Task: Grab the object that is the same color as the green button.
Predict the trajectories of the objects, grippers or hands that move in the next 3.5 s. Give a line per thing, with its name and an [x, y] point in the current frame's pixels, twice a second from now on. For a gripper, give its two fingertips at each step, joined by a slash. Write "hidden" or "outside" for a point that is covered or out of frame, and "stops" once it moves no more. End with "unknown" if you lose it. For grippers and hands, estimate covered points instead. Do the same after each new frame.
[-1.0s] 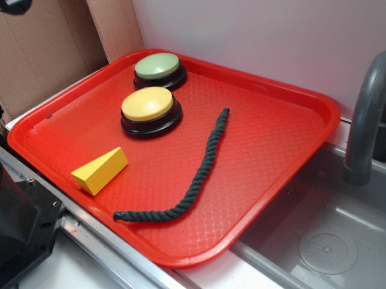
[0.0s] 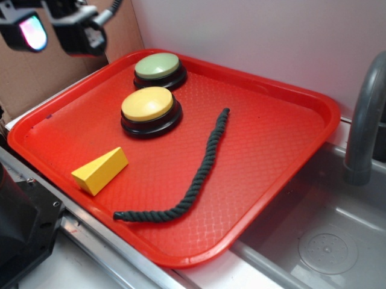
dark green rope: [194, 186] [194, 186] [194, 186] [194, 186] [193, 186] [172, 159] [138, 116] [111, 81]
robot's right gripper: [38, 42]/[83, 42] [103, 101]/[157, 97] [164, 151]/[215, 144] [179, 168]/[227, 162] [198, 159]/[223, 156] [195, 143]/[208, 143] [173, 95]/[184, 97] [106, 39]/[114, 42]

